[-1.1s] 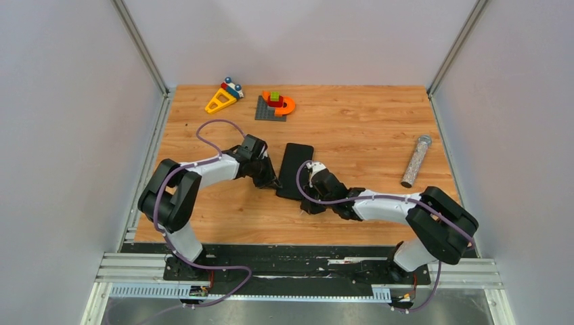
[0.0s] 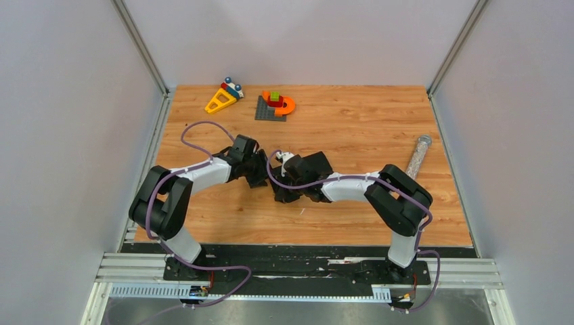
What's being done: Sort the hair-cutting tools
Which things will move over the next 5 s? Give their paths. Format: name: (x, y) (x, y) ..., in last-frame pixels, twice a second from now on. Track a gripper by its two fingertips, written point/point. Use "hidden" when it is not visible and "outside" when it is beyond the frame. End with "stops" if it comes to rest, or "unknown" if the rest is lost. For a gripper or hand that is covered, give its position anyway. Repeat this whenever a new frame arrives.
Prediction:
black zippered case: (302, 173) (303, 174) (304, 177) (303, 176) (298, 178) (295, 179) (295, 178) (295, 175) (293, 169) stops
robot's left gripper: (268, 184)/(278, 177) (276, 181)/(276, 181) (276, 182)/(276, 182) (273, 171)/(273, 171) (250, 175)/(268, 168) (265, 181)/(277, 174) (273, 176)/(275, 175) (271, 167)/(272, 166) (260, 167)/(276, 159) (270, 188)/(282, 182) (277, 183)/(277, 183)
robot's right gripper: (276, 199)/(277, 199) (278, 199)/(278, 198) (293, 204)/(294, 203) (298, 196)/(299, 195) (285, 194)/(286, 194) (280, 193)/(281, 193) (289, 198)/(290, 198) (307, 208)/(308, 207) (290, 202)/(291, 202) (280, 198)/(280, 198) (290, 201)/(291, 201)

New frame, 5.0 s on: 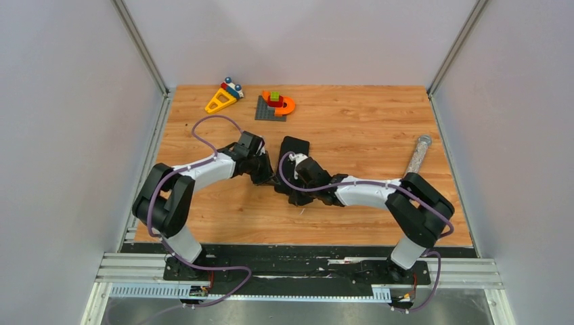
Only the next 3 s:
robot's left gripper: (277, 183)/(277, 183) (281, 181)/(281, 181) (283, 187)/(283, 187) (264, 200)/(286, 196) (203, 164)/(230, 160) (166, 173)/(197, 170) (163, 175)/(194, 172)
robot's right gripper: (290, 201)/(291, 201) (307, 197)/(307, 197) (316, 192)/(328, 192) (353, 165)/(382, 169) (402, 163)/(431, 176) (420, 168)/(447, 184) (410, 166)/(439, 181)

